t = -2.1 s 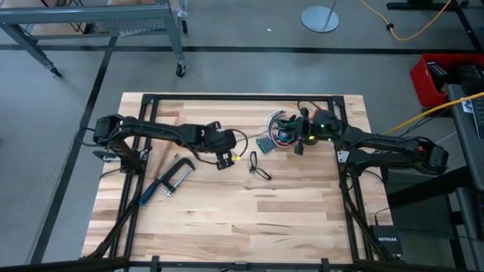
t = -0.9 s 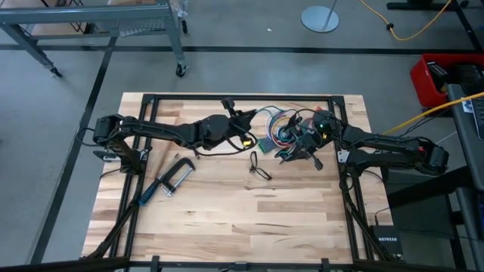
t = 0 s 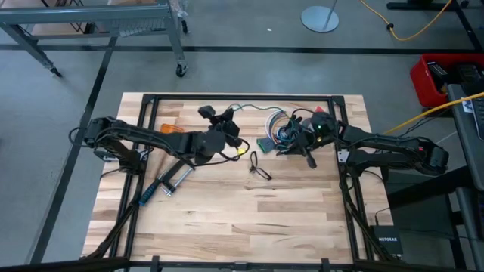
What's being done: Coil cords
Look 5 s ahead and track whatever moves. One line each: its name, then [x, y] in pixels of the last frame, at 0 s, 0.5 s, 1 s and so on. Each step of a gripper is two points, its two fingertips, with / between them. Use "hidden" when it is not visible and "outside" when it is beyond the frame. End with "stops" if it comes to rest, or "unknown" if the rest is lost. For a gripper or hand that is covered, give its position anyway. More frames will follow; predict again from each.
green wire: [258, 110] [252, 120] [247, 128] [254, 126] [257, 122] [259, 118] [254, 125] [244, 126] [244, 119] stops
small black wire spool: [284, 148] [281, 136] [282, 147] [286, 159] [293, 160] [299, 159] [301, 157] [294, 149] [286, 124] [283, 125] [275, 127]
robot's left gripper: [231, 108]/[231, 108] [220, 123]/[220, 123] [222, 126]/[222, 126] [221, 100]/[221, 100] [216, 58]/[216, 58] [207, 83]/[207, 83] [199, 107]/[199, 107] [193, 120]/[194, 121] [201, 117]/[206, 120] [233, 114]/[236, 119] [244, 121]/[246, 125]
robot's right gripper: [285, 154]/[285, 154] [279, 139]/[279, 139] [286, 153]/[286, 153] [294, 169]/[294, 169] [296, 171]/[296, 171] [301, 168]/[301, 167] [302, 163]/[302, 163] [293, 153]/[293, 153] [282, 127]/[282, 127] [278, 129]/[278, 129] [270, 134]/[270, 134]

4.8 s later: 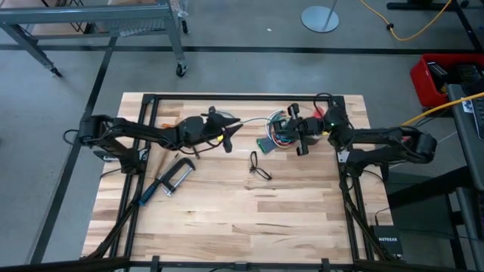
green wire: [245, 120] [241, 120] [236, 121] [235, 121] [235, 121] [235, 121] [235, 121] [236, 123] stops
small black wire spool: [279, 125] [269, 130] [259, 134] [257, 136] [256, 137] [255, 137] [255, 137] [251, 144] [247, 153] stops
robot's left gripper: [240, 119]/[243, 124] [246, 123]/[248, 127] [248, 131]/[250, 137] [248, 129]/[250, 135] [250, 130]/[251, 136] [251, 133]/[251, 134] [251, 133]/[251, 133] [243, 133]/[243, 133] [242, 148]/[242, 148] stops
robot's right gripper: [274, 131]/[274, 131] [264, 134]/[264, 134] [257, 137]/[257, 137] [256, 140]/[256, 140] [255, 141]/[255, 141] [254, 140]/[254, 140] [255, 141]/[253, 138] [265, 141]/[262, 137] [261, 138]/[259, 134] [254, 146]/[252, 141] [249, 151]/[247, 147]

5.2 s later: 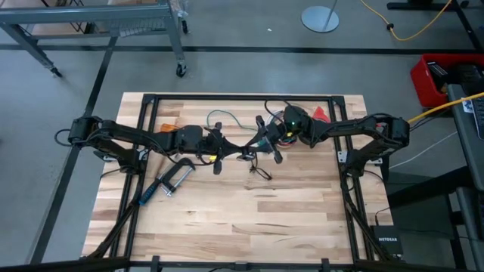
small black wire spool: [246, 155] [247, 154] [245, 147] [244, 124] [241, 107] stops
robot's left gripper: [242, 150]/[242, 150] [242, 150]/[242, 150] [240, 134]/[241, 137] [232, 113]/[236, 120] [232, 117]/[237, 124] [240, 120]/[245, 126] [253, 113]/[258, 119] [258, 109]/[262, 114] [258, 111]/[262, 116] [260, 111]/[264, 115] [263, 113]/[263, 113]
robot's right gripper: [247, 150]/[245, 145] [247, 149]/[246, 148] [245, 142]/[245, 142] [245, 115]/[245, 115] [245, 96]/[245, 96] [244, 93]/[244, 93] [245, 96]/[245, 96] [245, 98]/[245, 98] stops

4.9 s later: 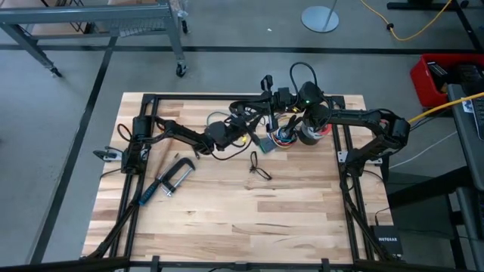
small black wire spool: [239, 108] [242, 110] [248, 114] [251, 116] [249, 114] [246, 112] [249, 119] [254, 126] [258, 124] [252, 119] [244, 115]
robot's left gripper: [262, 111]/[263, 113] [257, 115]/[258, 115] [249, 118]/[249, 118] [236, 125]/[236, 125] [239, 133]/[239, 133] [241, 137]/[241, 137] [232, 137]/[232, 137] [228, 137]/[228, 137] [235, 129]/[235, 129] [247, 122]/[247, 122] [249, 124]/[249, 124]
robot's right gripper: [245, 101]/[245, 101] [247, 100]/[247, 100] [252, 103]/[252, 103] [253, 109]/[253, 109] [251, 106]/[251, 106] [247, 103]/[247, 103] [250, 112]/[250, 112] [254, 120]/[254, 119] [258, 119]/[258, 119] [248, 116]/[248, 116] [241, 106]/[241, 106]

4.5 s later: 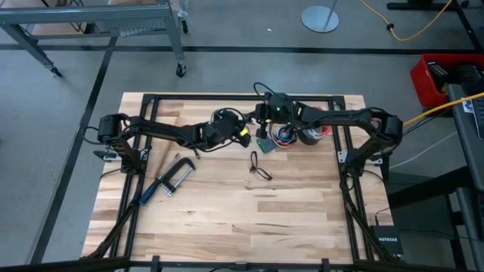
small black wire spool: [252, 119] [244, 115] [237, 111] [237, 113] [239, 116] [241, 118] [244, 116] [247, 115] [248, 115] stops
robot's left gripper: [247, 122]/[247, 122] [249, 124]/[249, 124] [249, 126]/[249, 126] [235, 125]/[235, 125] [229, 122]/[229, 123] [228, 123]/[231, 125] [227, 123]/[231, 125] [226, 124]/[229, 127] stops
robot's right gripper: [248, 116]/[248, 116] [241, 106]/[241, 106] [239, 102]/[239, 102] [242, 103]/[242, 103] [244, 109]/[244, 109] [244, 109]/[244, 109] [245, 109]/[245, 109] [250, 106]/[250, 106] stops

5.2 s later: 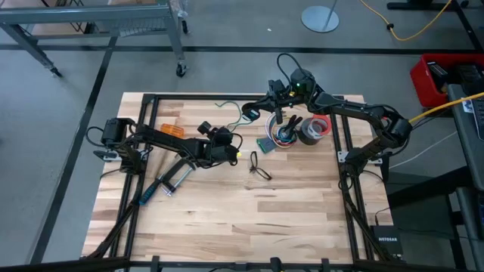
small black wire spool: [251, 114] [251, 114] [251, 113] [251, 112] [251, 110] [252, 113] [256, 121] [258, 123] [252, 119] [243, 115] [237, 116]
robot's left gripper: [224, 126]/[228, 129] [225, 127]/[227, 128] [225, 127]/[227, 129] [227, 131]/[230, 134] [230, 136]/[230, 137] [229, 136]/[229, 136] [222, 129]/[222, 129] [231, 120]/[231, 120] [247, 120]/[247, 120] [250, 125]/[250, 125] [253, 123]/[253, 123]
robot's right gripper: [253, 106]/[253, 106] [253, 108]/[253, 108] [253, 104]/[253, 104] [253, 104]/[253, 104] [253, 102]/[253, 102] [254, 103]/[254, 103] [257, 114]/[257, 114] [259, 119]/[259, 119] [252, 115]/[252, 115] [244, 107]/[244, 107] [242, 109]/[242, 109]

